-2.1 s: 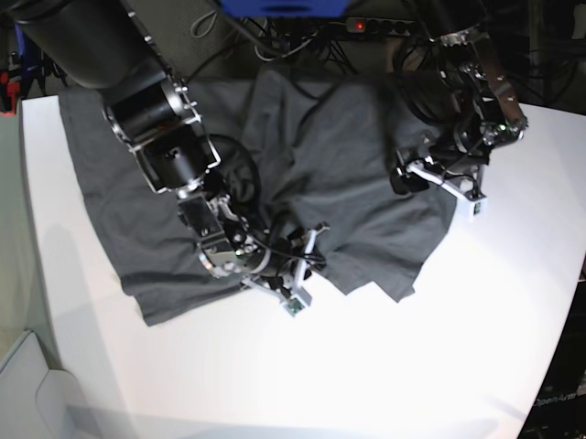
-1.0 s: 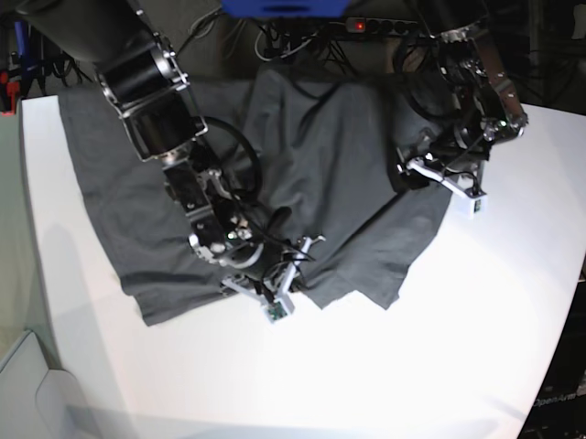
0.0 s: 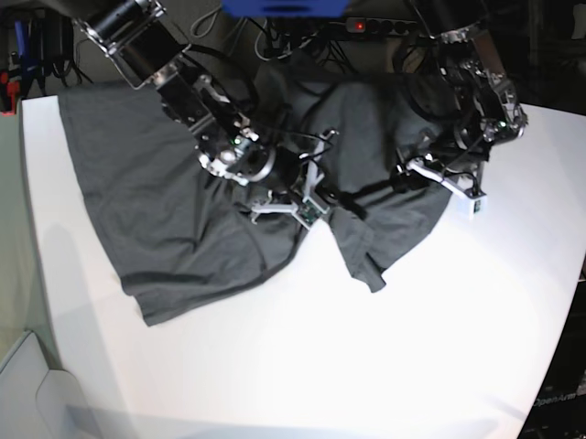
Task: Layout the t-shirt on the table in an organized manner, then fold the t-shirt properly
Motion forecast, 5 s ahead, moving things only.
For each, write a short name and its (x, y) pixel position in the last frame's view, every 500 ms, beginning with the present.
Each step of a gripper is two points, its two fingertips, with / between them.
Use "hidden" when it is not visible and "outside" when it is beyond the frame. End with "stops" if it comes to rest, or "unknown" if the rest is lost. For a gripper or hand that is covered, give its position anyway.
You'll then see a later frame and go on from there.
dark grey t-shirt: (248, 176) (249, 180) (249, 181) (250, 181) (251, 182) (251, 182) (262, 185) (275, 189) (285, 194) (291, 196) (295, 197)
robot's left gripper: (427, 171)/(396, 180) (426, 172)/(396, 180) (426, 173)/(396, 182) (427, 175)/(397, 184) (447, 203)/(413, 211) (431, 180)/(431, 180) (434, 227)/(434, 227) (419, 276)/(419, 277) (467, 270)/(467, 270) (503, 272)/(503, 272) (499, 289)/(499, 289)
robot's right gripper: (336, 194)/(334, 196) (279, 258)/(277, 259) (293, 228)/(286, 231) (303, 256)/(273, 267) (296, 267)/(266, 279) (281, 282)/(250, 294) (249, 291)/(217, 298) (220, 290)/(188, 297) (227, 278)/(195, 286) (221, 274)/(189, 282) (239, 250)/(210, 261)

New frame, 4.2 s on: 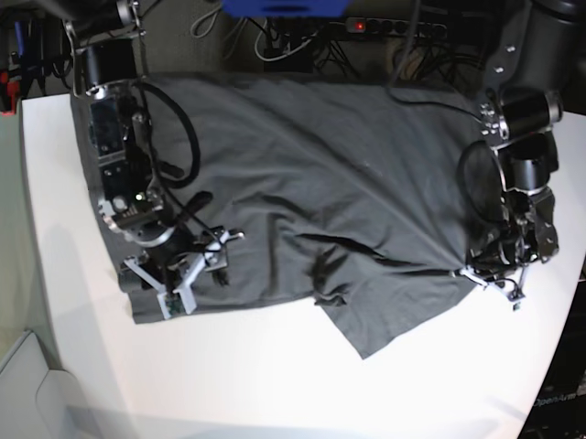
dark grey t-shirt: (289, 196) (293, 196) (296, 197) (299, 198) (301, 201) (302, 201) (305, 202) (309, 203) (314, 208) stops
robot's left gripper: (471, 270)/(471, 270) (509, 284)/(508, 284) (456, 281)/(455, 281) (445, 278)/(445, 278) (472, 274)/(472, 274) (451, 302)/(451, 302) (476, 208)/(476, 208) (465, 162)/(465, 162) (457, 225)/(457, 225) (455, 248)/(455, 248) (504, 224)/(503, 224)
robot's right gripper: (226, 279)/(194, 287) (229, 267)/(197, 276) (229, 263)/(207, 271) (204, 279)/(187, 284) (186, 295)/(175, 296) (175, 317)/(164, 318) (183, 316)/(177, 317) (189, 282)/(188, 283) (178, 275)/(176, 275) (173, 274)/(171, 274) (197, 283)/(195, 284)

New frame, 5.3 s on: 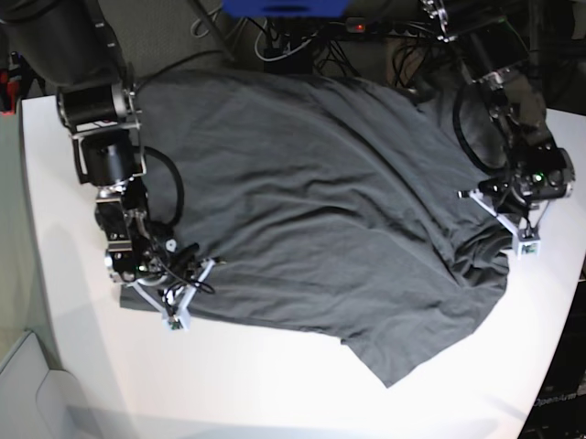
dark grey t-shirt: (316, 210) (302, 213) (289, 216) (277, 220) (274, 227) (277, 229) (275, 229) (269, 230) (259, 232) (220, 238) (255, 232)
robot's left gripper: (499, 202)/(498, 202) (498, 184)/(498, 184) (468, 182)/(467, 182) (462, 201)/(462, 201) (454, 260)/(454, 260) (438, 288)/(438, 288) (473, 281)/(473, 281) (469, 220)/(468, 220) (455, 217)/(455, 217) (396, 218)/(396, 218) (289, 184)/(288, 184)
robot's right gripper: (201, 284)/(199, 284) (139, 287)/(138, 287) (103, 271)/(102, 271) (97, 268)/(96, 268) (110, 256)/(108, 256) (154, 260)/(153, 260) (231, 309)/(229, 309) (262, 293)/(261, 293) (197, 301)/(195, 301) (134, 295)/(133, 295) (140, 310)/(138, 310)

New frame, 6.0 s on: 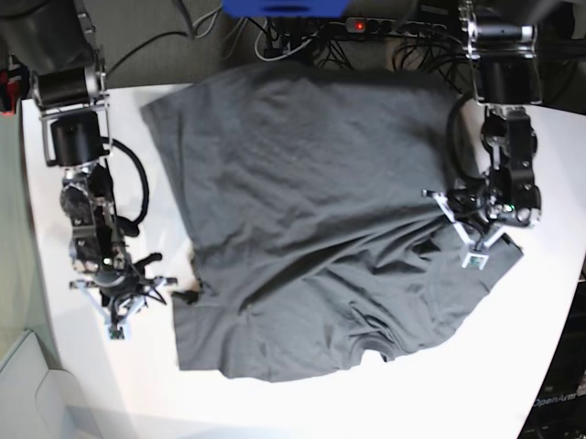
dark grey t-shirt: (325, 221) (326, 221) (327, 221) (306, 223) (274, 226) (245, 229) (265, 229) (290, 229) (301, 232) (311, 232) (320, 229)
robot's left gripper: (455, 205)/(454, 205) (465, 250)/(465, 250) (448, 191)/(448, 191) (469, 159)/(469, 159) (428, 166)/(428, 166) (340, 148)/(339, 148) (422, 188)/(422, 188) (431, 241)/(431, 241) (439, 275)/(439, 275) (442, 316)/(442, 316) (432, 219)/(432, 219)
robot's right gripper: (140, 304)/(138, 304) (161, 291)/(160, 291) (260, 305)/(258, 305) (253, 299)/(252, 299) (136, 294)/(135, 294) (125, 290)/(123, 290) (125, 288)/(124, 288) (151, 257)/(150, 258) (170, 227)/(168, 227) (241, 197)/(240, 198) (272, 185)/(270, 186)

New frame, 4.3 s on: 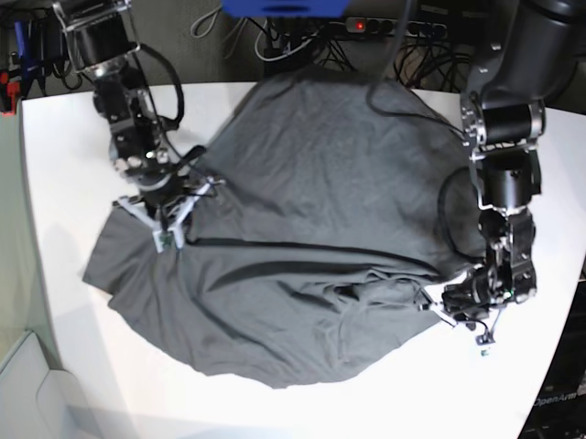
dark grey t-shirt: (307, 233) (317, 230) (325, 226) (339, 230) (347, 233) (326, 233) (306, 233) (317, 224) (331, 217) (331, 216) (320, 215)
robot's left gripper: (443, 313)/(443, 314) (438, 265)/(438, 265) (456, 189)/(456, 189) (481, 215)/(480, 215) (524, 220)/(524, 220) (508, 246)/(508, 246) (450, 235)/(450, 235) (450, 219)/(450, 219) (458, 205)/(458, 205) stops
robot's right gripper: (193, 207)/(192, 208) (270, 184)/(268, 185) (267, 210)/(265, 211) (251, 277)/(250, 278) (264, 283)/(263, 283) (233, 280)/(232, 280) (166, 268)/(165, 268) (226, 229)/(225, 229) (291, 193)/(290, 193) (275, 283)/(273, 284) (246, 295)/(245, 295)

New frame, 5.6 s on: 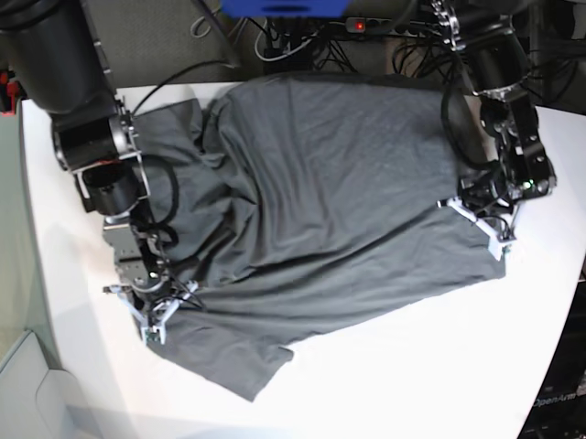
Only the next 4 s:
dark grey t-shirt: (307, 215) (302, 215) (298, 216) (298, 222) (302, 232) stops
robot's left gripper: (463, 210)/(462, 210) (480, 247)/(479, 247) (432, 165)/(432, 165) (449, 214)/(449, 214) (471, 261)/(471, 261) (478, 261)/(478, 261) (486, 277)/(485, 277) (471, 314)/(470, 314) (463, 299)/(463, 299)
robot's right gripper: (167, 299)/(166, 299) (150, 312)/(148, 312) (193, 315)/(192, 315) (207, 283)/(205, 284) (191, 233)/(190, 234) (177, 193)/(176, 193) (187, 193)/(186, 193) (184, 207)/(183, 207) (175, 209)/(174, 209)

